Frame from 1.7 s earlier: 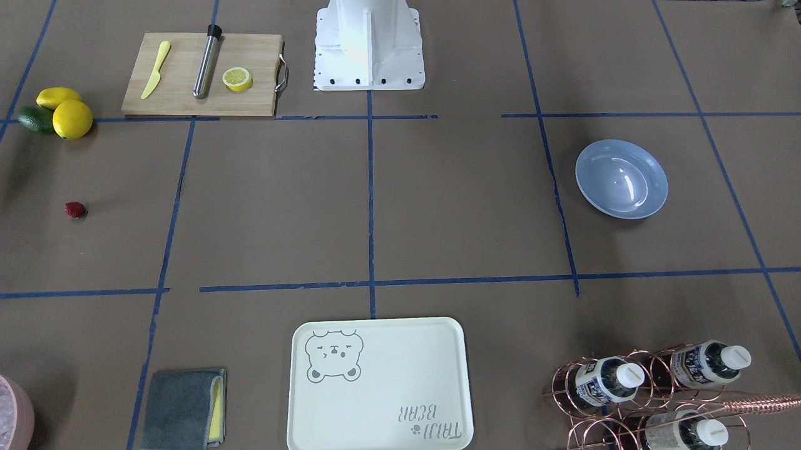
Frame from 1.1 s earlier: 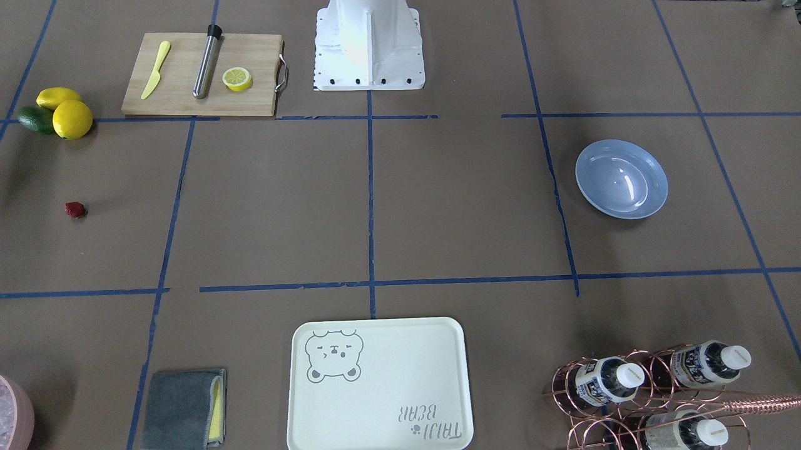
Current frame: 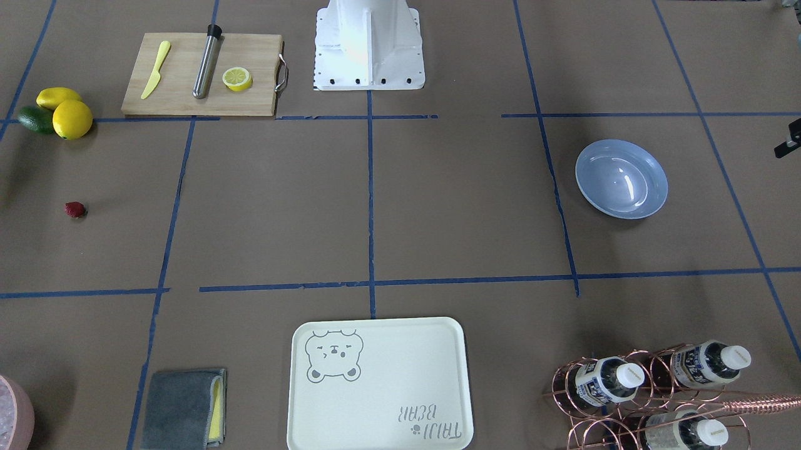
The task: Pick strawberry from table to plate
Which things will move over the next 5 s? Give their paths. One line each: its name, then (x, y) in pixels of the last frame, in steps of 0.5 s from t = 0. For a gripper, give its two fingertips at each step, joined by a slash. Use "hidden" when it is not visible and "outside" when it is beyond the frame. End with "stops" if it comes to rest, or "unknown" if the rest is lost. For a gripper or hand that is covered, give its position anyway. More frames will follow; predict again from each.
blue plate: (622, 179) (622, 179) (622, 179) (622, 179) (620, 179) (589, 185) (528, 198) (430, 195) (367, 190) stops
robot's left gripper: (786, 182)/(746, 163) (721, 190)/(684, 176) (690, 192)/(656, 180) (685, 194)/(652, 182) (667, 191)/(659, 188) (643, 193)/(641, 192) (539, 195)/(537, 195) (429, 185)/(427, 185) (412, 183)/(410, 183) (413, 183)/(410, 182) (425, 183)/(400, 180)

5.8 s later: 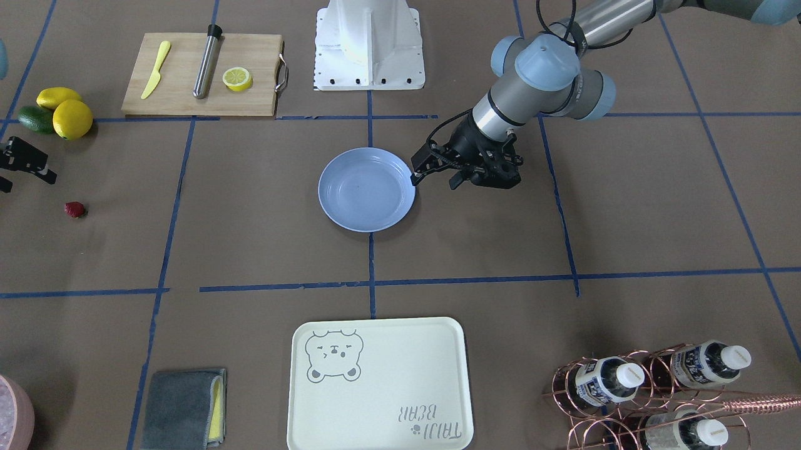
red strawberry: (75, 210) (75, 210) (79, 208) (84, 204) (90, 201) (203, 182) (299, 174) (370, 174) (369, 179) (366, 184) (365, 188)
robot's left gripper: (452, 185)/(417, 181) (453, 186)/(417, 182) (454, 187)/(418, 183) (454, 187)/(418, 183) (453, 187)/(417, 183) (453, 186)/(417, 182) (480, 193)/(443, 186) (516, 188)/(479, 179) stops
robot's right gripper: (70, 184)/(31, 191) (89, 196)/(50, 200) (92, 207)/(56, 210) (83, 211)/(68, 213) (99, 205)/(84, 206) (210, 186)/(197, 187) (341, 169)/(327, 169) (383, 183)/(369, 181) (377, 190)/(364, 188) (373, 193)/(360, 191) (373, 194)/(359, 192)

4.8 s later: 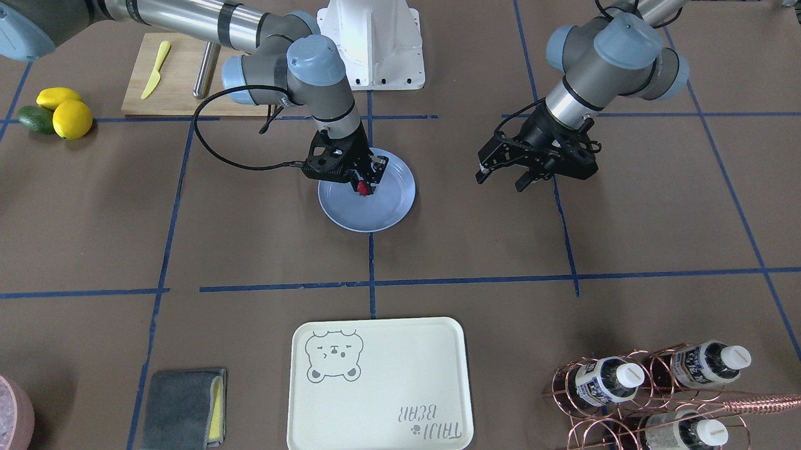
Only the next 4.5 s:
robot's left gripper: (518, 188)/(481, 180) (518, 188)/(481, 180) (531, 190)/(494, 181) (636, 194)/(595, 182) outside/(751, 169) outside/(800, 141) outside/(800, 134) outside outside outside
robot's right gripper: (373, 193)/(359, 191) (377, 194)/(354, 190) (370, 179)/(330, 174) (243, 170)/(199, 170) (26, 174)/outside outside outside outside outside outside

